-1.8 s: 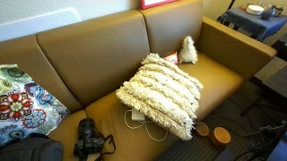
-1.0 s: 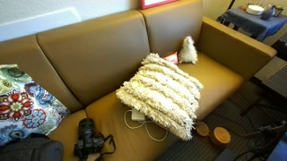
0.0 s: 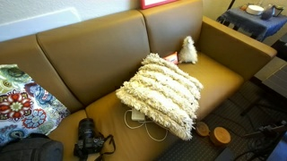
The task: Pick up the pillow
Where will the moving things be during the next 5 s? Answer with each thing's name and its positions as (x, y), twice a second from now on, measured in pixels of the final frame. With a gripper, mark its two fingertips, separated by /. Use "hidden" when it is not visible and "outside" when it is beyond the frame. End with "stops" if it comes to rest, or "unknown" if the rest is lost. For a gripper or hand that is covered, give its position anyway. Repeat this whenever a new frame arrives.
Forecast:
gripper: outside outside outside outside outside outside outside/(264, 7) (264, 15)/(245, 23) (259, 24)/(242, 29) (242, 43)/(227, 47) (227, 60)/(214, 64)

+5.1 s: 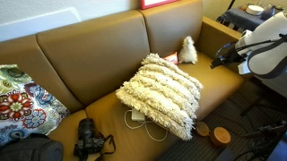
gripper: (225, 64)/(212, 67) (215, 80)/(205, 83) (213, 88)/(204, 92) (207, 89)/(199, 95) (198, 88)/(191, 95) (196, 92)/(189, 100) (194, 93)/(188, 101) (194, 94)/(188, 101) (192, 97)/(186, 102) (189, 99)/(187, 101) (188, 99)/(187, 100)

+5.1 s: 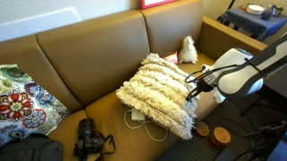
cream shaggy pillow: (161, 95) (163, 91) (176, 83) (189, 116) (194, 136) (193, 150) (181, 154) (178, 156) stops
gripper: (188, 98)/(187, 99) (187, 82)/(187, 83) (192, 46)/(192, 47) outside outside outside outside outside stops

